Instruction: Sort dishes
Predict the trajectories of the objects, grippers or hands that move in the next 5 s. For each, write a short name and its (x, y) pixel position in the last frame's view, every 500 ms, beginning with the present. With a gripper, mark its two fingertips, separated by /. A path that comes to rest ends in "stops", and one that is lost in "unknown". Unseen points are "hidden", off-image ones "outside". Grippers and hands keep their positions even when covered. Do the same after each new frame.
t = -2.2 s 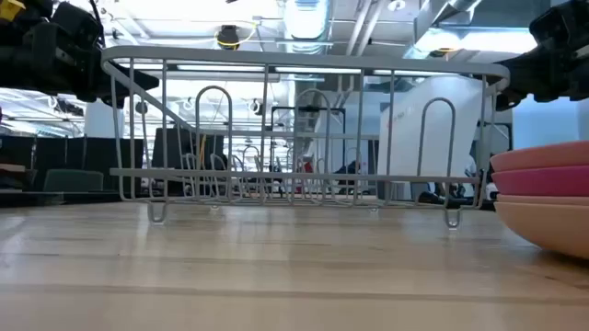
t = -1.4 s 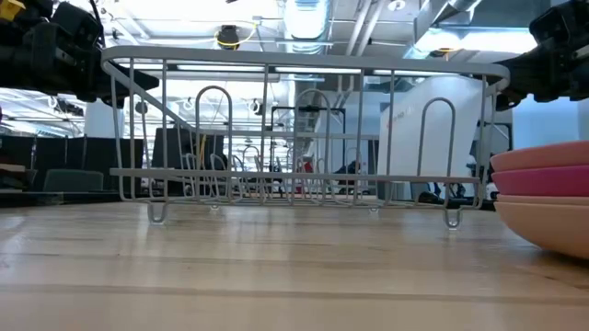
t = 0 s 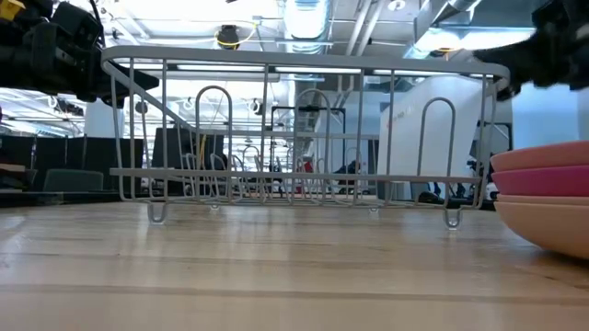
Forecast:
robot's left gripper: (158, 91)/(158, 91) (158, 92)/(158, 92) (158, 91)/(158, 91) (158, 91)/(158, 91) (158, 92)/(158, 92) (159, 92)/(159, 92) (158, 32)/(158, 32) outside outside outside outside
robot's right gripper: (473, 57)/(473, 57) outside outside outside outside outside outside outside outside outside outside

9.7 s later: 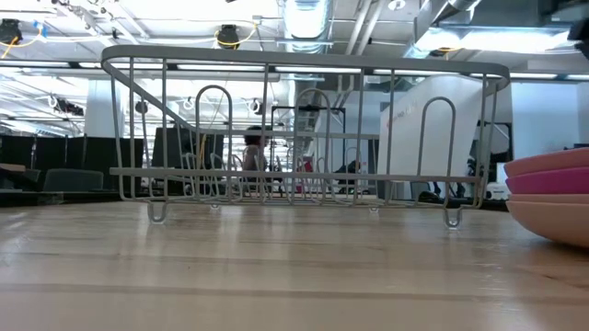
gray wire dish rack: (304, 134) (304, 134) (304, 134) (304, 134) (297, 135) (292, 135) stops
robot's right gripper: outside outside/(577, 167) outside/(573, 171) (586, 175)/(585, 175) (586, 180)/(559, 165) (577, 197)/(556, 183) (565, 181)/(565, 180) outside outside outside outside

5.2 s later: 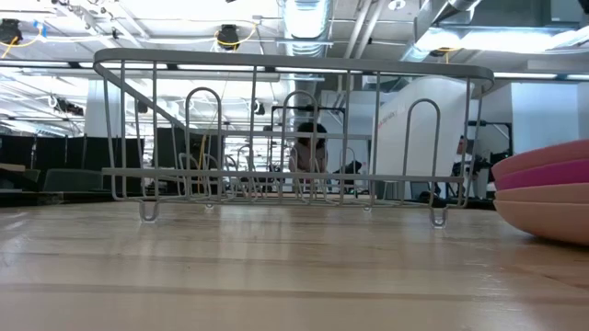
salmon pink plate: (547, 164) (547, 163) (542, 144) (536, 128) (531, 122) (525, 116) (522, 113) (519, 109) (520, 110) (519, 107) (516, 103)
magenta plate: (547, 179) (547, 179) (542, 178) (537, 177) (531, 176) (525, 175) (522, 174) (519, 173) (520, 173) (517, 172) (515, 171)
peach plate: (547, 200) (547, 200) (542, 200) (537, 199) (531, 199) (525, 199) (521, 199) (518, 198) stops
peach plate: (548, 222) (548, 222) (542, 223) (537, 224) (531, 225) (525, 226) (521, 226) (518, 226) stops
robot's left gripper: outside outside outside outside outside outside (515, 50)/(515, 50) (491, 67)/(498, 70) (487, 74)/(492, 78) (485, 78)/(490, 83) (484, 65)/(488, 71)

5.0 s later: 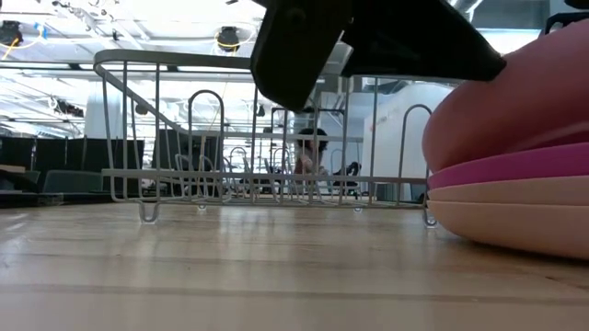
salmon pink plate: (516, 103) (515, 100) (515, 100) (515, 100) (514, 100) (513, 100) (513, 101) (514, 102) (517, 111) (513, 147) (512, 153)
robot's left gripper: (484, 65)/(488, 71) (495, 53)/(499, 59) (495, 49)/(499, 55) (491, 47)/(495, 54) (498, 51)/(502, 57) (505, 44)/(510, 49) (505, 46)/(510, 52) (512, 49)/(517, 55) (522, 44)/(528, 49) (529, 40)/(535, 45) (472, 112)/(475, 118)
robot's right gripper: outside outside outside outside outside outside outside outside outside outside (545, 125)/(533, 153)

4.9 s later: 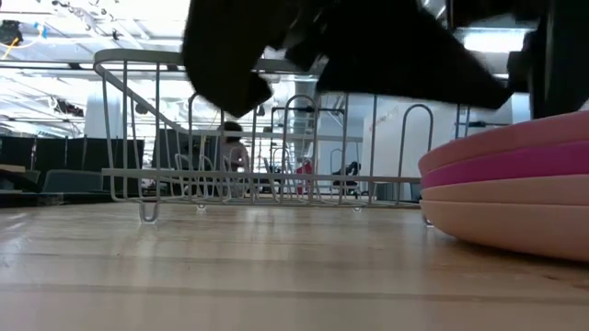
salmon pink plate: (513, 152) (512, 157) (519, 165) (519, 165) (519, 163) (518, 154) (516, 142) (516, 136) (520, 141) (523, 151) (525, 155)
magenta plate: (512, 171) (511, 177) (518, 184) (519, 184) (520, 184) (521, 183) (522, 182) (524, 180) stops
peach plate: (511, 198) (509, 201) (514, 204) (515, 204) (517, 204) (519, 204) (519, 204) (522, 204) stops
peach plate: (512, 228) (510, 230) (516, 233) (517, 233) (519, 233) (520, 233) (521, 233) (524, 234) stops
robot's left gripper: (493, 89)/(497, 95) (440, 150)/(443, 154) (424, 172)/(427, 176) (403, 193)/(405, 198) (422, 190)/(425, 193) (426, 191)/(429, 194) (434, 187)/(437, 189) (435, 185)/(439, 187) (433, 164)/(436, 165) (412, 153)/(414, 152) (427, 147)/(430, 146)
robot's right gripper: (556, 88)/(540, 123) (557, 181)/(545, 191) (528, 178)/(522, 184) outside outside outside outside outside outside outside outside

